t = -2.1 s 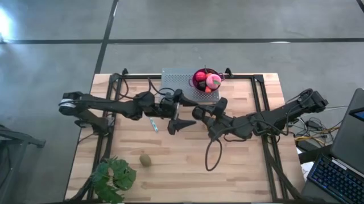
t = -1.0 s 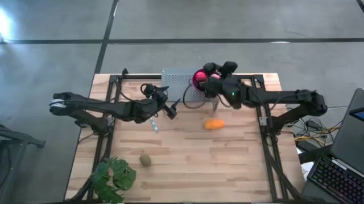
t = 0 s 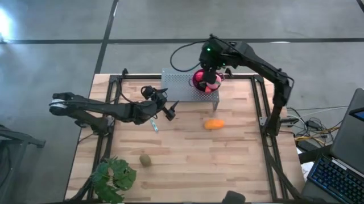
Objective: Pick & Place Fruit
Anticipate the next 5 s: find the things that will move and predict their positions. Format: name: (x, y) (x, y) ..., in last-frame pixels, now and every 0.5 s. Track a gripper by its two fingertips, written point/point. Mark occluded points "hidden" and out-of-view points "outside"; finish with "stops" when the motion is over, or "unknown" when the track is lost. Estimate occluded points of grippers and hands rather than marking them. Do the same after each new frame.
robot's left gripper: (167, 88)/(178, 100) (166, 89)/(177, 100) (166, 89)/(177, 100) (166, 89)/(177, 100) (166, 89)/(177, 100) (166, 89)/(177, 100) (166, 89)/(177, 100) (172, 99)/(180, 112) (163, 118)/(165, 134) (156, 126)/(156, 143) (150, 141)/(146, 157)
robot's right gripper: (206, 70)/(209, 61) (208, 74)/(212, 65) (208, 75)/(212, 67) (208, 77)/(211, 70) (207, 79)/(211, 69) (205, 75)/(209, 65) (208, 70)/(211, 62) (205, 86)/(206, 80) (206, 96)/(206, 93) (211, 116)/(211, 115) (217, 116)/(217, 114)

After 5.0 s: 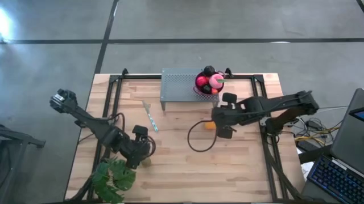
brown kiwi: (146, 160) hidden hidden hidden hidden hidden hidden hidden (188, 113) (194, 88) (200, 74)
robot's left gripper: (150, 141)/(146, 157) (150, 146)/(145, 162) (149, 151)/(142, 165) (148, 151)/(142, 165) (149, 153)/(144, 164) (148, 152)/(144, 161) (159, 146)/(156, 156) (177, 128)/(175, 138) (190, 106)/(189, 117) (195, 83)/(195, 94) (198, 65)/(198, 75)
robot's right gripper: (217, 116)/(217, 114) (219, 113)/(220, 110) (219, 112)/(219, 109) (218, 111)/(218, 110) (218, 112)/(218, 109) (218, 112)/(218, 109) (218, 111)/(218, 110) (218, 112)/(219, 109) (223, 104)/(224, 100) (226, 90)/(228, 86) (229, 83)/(230, 81)

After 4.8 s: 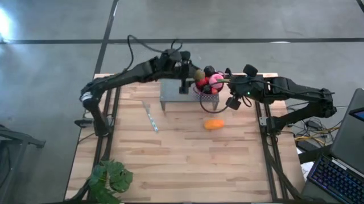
dark round fruit: (209, 71) (209, 71) (209, 71) (209, 71) (209, 71) (209, 71) (211, 72) (214, 75) stops
brown kiwi: (198, 75) (202, 73) (206, 76) (208, 79) (208, 80) (207, 82) (205, 85) (202, 88) stops
robot's left gripper: (199, 70)/(199, 80) (202, 68)/(201, 78) (205, 70)/(204, 80) (208, 73)/(207, 83) (209, 74)/(207, 84) (207, 74)/(205, 86) (204, 76)/(202, 88) (200, 71)/(197, 82) (196, 57)/(194, 69) (191, 60)/(193, 74) (190, 73)/(191, 86)
robot's right gripper: (228, 84)/(229, 81) (230, 82)/(231, 80) (231, 83)/(234, 78) (231, 83)/(234, 78) (231, 84)/(234, 77) (231, 83)/(233, 78) (231, 83)/(233, 79) (231, 83)/(233, 78) (230, 84)/(234, 78) (223, 109)/(224, 103) (220, 126)/(220, 120)

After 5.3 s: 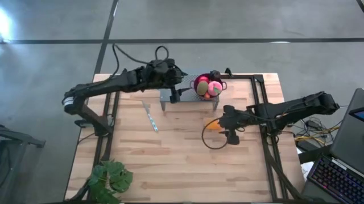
orange mango: (214, 124) (214, 124) (214, 124) (213, 125) (213, 125) (213, 120) (213, 110) (211, 100) (211, 89) (213, 79) (213, 69)
robot's left gripper: (187, 74)/(189, 87) (180, 75)/(183, 88) (179, 74)/(183, 88) (179, 74)/(183, 88) (179, 74)/(183, 88) (179, 74)/(183, 88) (179, 74)/(183, 87) (184, 78)/(186, 91) (188, 85)/(189, 100) (191, 81)/(194, 94) (186, 75)/(192, 87)
robot's right gripper: (219, 132)/(218, 124) (214, 135)/(213, 124) (213, 131)/(214, 119) (209, 131)/(210, 120) (210, 130)/(211, 122) (209, 127)/(210, 118) (209, 112)/(210, 101) (209, 99)/(211, 88) (203, 101)/(205, 89) (211, 86)/(216, 75) (209, 75)/(214, 65)

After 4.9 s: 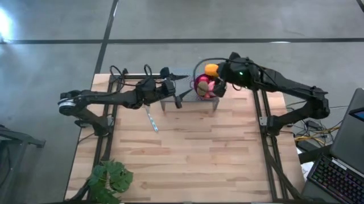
orange mango: (214, 70) (208, 69) (207, 68) (208, 69) (209, 71) (210, 79) (209, 92) stops
robot's left gripper: (188, 75)/(193, 88) (181, 75)/(187, 85) (180, 75)/(186, 86) (180, 74)/(186, 85) (180, 73)/(186, 84) (182, 75)/(188, 86) (190, 83)/(192, 95) (193, 86)/(193, 99) (195, 84)/(197, 100) (197, 85)/(198, 96) (202, 84)/(205, 94)
robot's right gripper: (210, 76)/(215, 67) (205, 75)/(210, 66) (205, 74)/(210, 65) (205, 75)/(210, 67) (203, 78)/(208, 71) (206, 82)/(210, 74) (205, 97)/(207, 87) (201, 99)/(204, 88) stops

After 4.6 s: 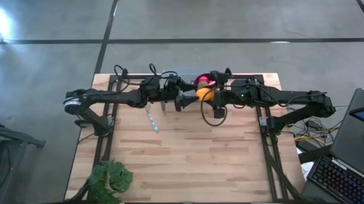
orange mango: (206, 94) (206, 92) (206, 91) (207, 92) (207, 89) (206, 81) (203, 74) (203, 70) (205, 71) (205, 73) (202, 80)
robot's left gripper: (197, 86)/(199, 96) (203, 85)/(206, 94) (206, 84)/(209, 94) (206, 86)/(208, 93) (206, 83)/(209, 90) (202, 75)/(207, 83) (197, 68)/(202, 78) (200, 64)/(205, 74) (204, 65)/(210, 74) (203, 69)/(209, 76) (202, 69)/(209, 77)
robot's right gripper: (202, 99)/(203, 88) (203, 95)/(205, 85) (203, 96)/(205, 86) (203, 96)/(205, 85) (208, 97)/(211, 84) (224, 99)/(228, 85) (231, 98)/(234, 86) (231, 97)/(234, 87) (236, 93)/(240, 85) (236, 94)/(241, 85) (234, 93)/(238, 84)

